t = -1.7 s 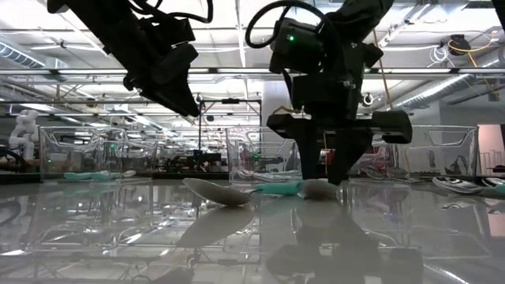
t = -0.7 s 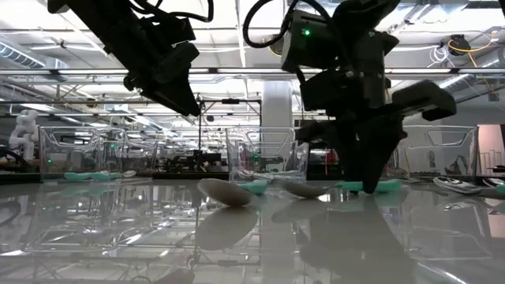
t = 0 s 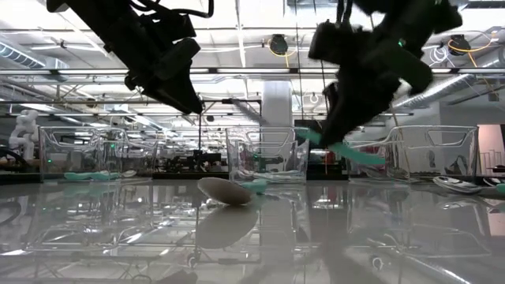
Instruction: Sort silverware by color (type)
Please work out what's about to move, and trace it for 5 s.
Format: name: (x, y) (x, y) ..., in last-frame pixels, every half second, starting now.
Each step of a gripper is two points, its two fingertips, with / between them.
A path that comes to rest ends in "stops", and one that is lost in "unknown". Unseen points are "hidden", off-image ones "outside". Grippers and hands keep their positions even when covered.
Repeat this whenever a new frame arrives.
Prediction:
spoon with teal handle: (311, 136) (295, 80) (281, 30) (274, 12) (278, 16) (280, 23) (280, 26) (281, 29) (271, 29) (221, 17) (185, 28)
robot's left gripper: (193, 112)/(201, 112) (200, 107)/(209, 105) (220, 79)/(228, 75) (235, 37)/(243, 30) (251, 35)/(269, 21) (289, 33)/(314, 24) (280, 31)/(296, 29) (280, 39)/(289, 39) (277, 32)/(281, 32) (228, 30)/(230, 29) (179, 58)/(181, 58)
robot's right gripper: (321, 148)/(319, 148) (296, 79)/(298, 79) (272, 28)/(275, 30) outside outside outside (270, 2)/(272, 6) (270, 2)/(273, 6) outside/(275, 7) (308, 24)/(310, 32) (336, 53)/(334, 57)

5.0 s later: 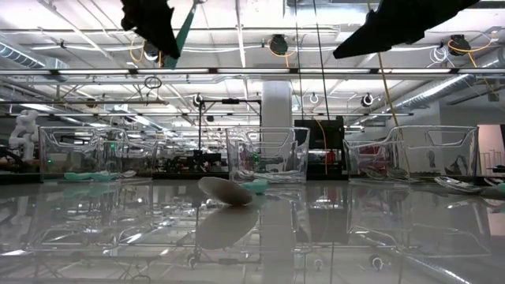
spoon with teal handle: (185, 28) (167, 47) (143, 83) (123, 114) (115, 131) (112, 147) (109, 158) (105, 170) stops
robot's left gripper: (179, 58)/(181, 58) (151, 72)/(153, 72) (131, 101)/(133, 100) (97, 134)/(100, 134) (100, 145)/(104, 145) (96, 153)/(100, 154) (95, 153)/(101, 154) (99, 151)/(107, 152) (146, 121)/(152, 121) (170, 100)/(174, 98) (221, 70)/(216, 66)
robot's right gripper: (336, 53)/(334, 57) (344, 60)/(340, 62) (349, 64)/(344, 65) (352, 64)/(347, 65) (352, 64)/(347, 65) (352, 64)/(347, 65) (352, 64)/(347, 65) (352, 64)/(347, 65) (353, 66)/(347, 66) (369, 80)/(358, 79) (370, 81)/(359, 80)

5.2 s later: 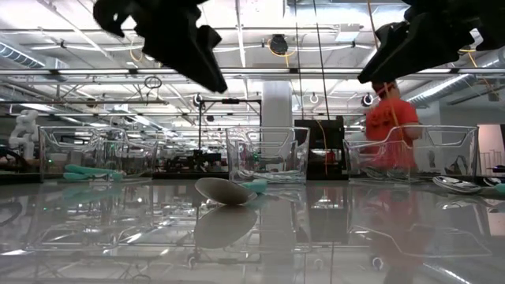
spoon with teal handle: (230, 191) (230, 191) (230, 191) (230, 191) (234, 189) (234, 190) (245, 191) (281, 177) (277, 115) (247, 56) (211, 16)
robot's left gripper: (226, 91)/(219, 90) (241, 109)/(227, 117) (262, 142)/(243, 148) (258, 172)/(236, 174) (262, 182)/(241, 184) (260, 187)/(240, 188) (252, 198)/(238, 198) (258, 182)/(251, 183) (235, 133)/(231, 133) (230, 71)/(229, 70) (196, 25)/(196, 24)
robot's right gripper: (370, 81)/(359, 81) (369, 80)/(359, 81) (371, 83)/(361, 83) (391, 100)/(376, 99) (393, 100)/(378, 99) (393, 100)/(378, 99) (393, 100)/(378, 99) (393, 100)/(378, 99) (396, 101)/(381, 101) (424, 110)/(404, 110) (445, 103)/(420, 104)

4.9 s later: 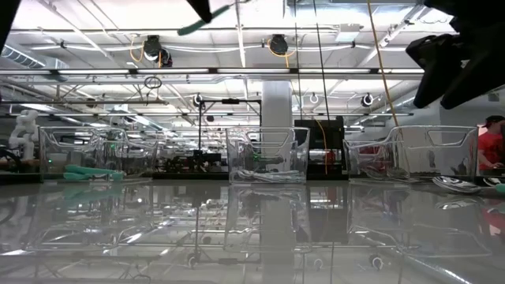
spoon with teal handle: (224, 9) (156, 41) (126, 95) (118, 124) (110, 153) (107, 163) (116, 169) (120, 171) stops
robot's left gripper: (209, 26)/(209, 25) (149, 52)/(151, 52) (119, 100)/(123, 102) (113, 132)/(117, 133) (103, 150)/(108, 152) (99, 159)/(104, 161) (98, 157)/(109, 160) (140, 115)/(149, 116) (175, 78)/(183, 75) (181, 90)/(189, 86) (185, 82)/(193, 73)
robot's right gripper: (441, 105)/(417, 106) (436, 97)/(413, 97) (415, 66)/(392, 66) (413, 62)/(390, 61) (413, 62)/(390, 61) (414, 62)/(390, 62) (414, 61)/(391, 62) (414, 63)/(393, 67) (451, 86)/(436, 97) outside outside

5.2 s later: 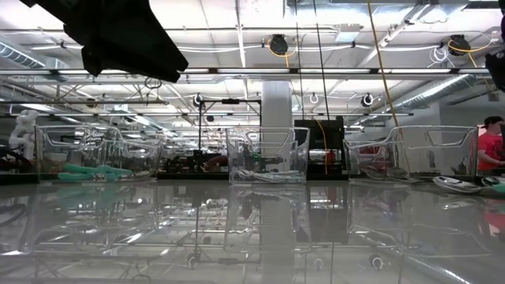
utensil with teal handle: (496, 183) (494, 183) (471, 149) (434, 65) (383, 17) (310, 21) (238, 25) (239, 20) (240, 15) (246, 17) (250, 21)
spoon with teal handle: (475, 187) (475, 187) (449, 189) stops
robot's left gripper: (181, 78)/(188, 68) (179, 76)/(185, 64) (180, 75)/(185, 66) (194, 68)/(201, 58) (209, 15)/outside (218, 57)/(239, 39) (230, 71)/(254, 57) (238, 72)/(246, 69) (248, 62)/(252, 60) (262, 68)/(263, 64) (263, 72)/(264, 67)
robot's right gripper: outside outside outside (411, 55)/(410, 60) outside outside/(257, 1) (231, 6)/(234, 10) (229, 0)/(232, 5) outside/(246, 6) outside outside

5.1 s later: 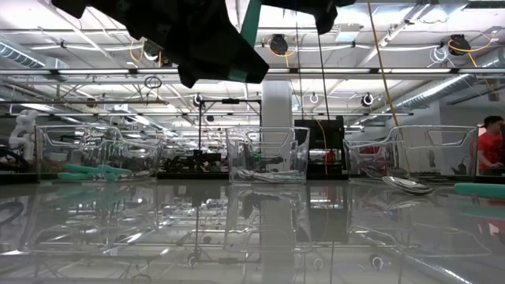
utensil with teal handle: (250, 22) (271, 39) (269, 35) (269, 35) (272, 35) (269, 34) (264, 30) (258, 26) (255, 20) (235, 13) (198, 8)
robot's left gripper: (263, 76)/(266, 69) (238, 63)/(253, 58) (244, 47)/(261, 40) (267, 44)/(287, 53) (254, 44)/(267, 50) (254, 60)/(273, 65) (250, 54)/(271, 59) (253, 50)/(266, 55) (255, 49)/(263, 53) (240, 27)/(246, 29) (205, 20)/(209, 21)
robot's right gripper: outside (273, 23)/(275, 24) (272, 17)/(273, 19) (271, 14)/(272, 15) (275, 12)/(276, 13) (274, 7)/(275, 8) (270, 1)/(272, 3) outside/(270, 1) (270, 4)/(275, 9) (329, 44)/(333, 50) (355, 54)/(355, 55)

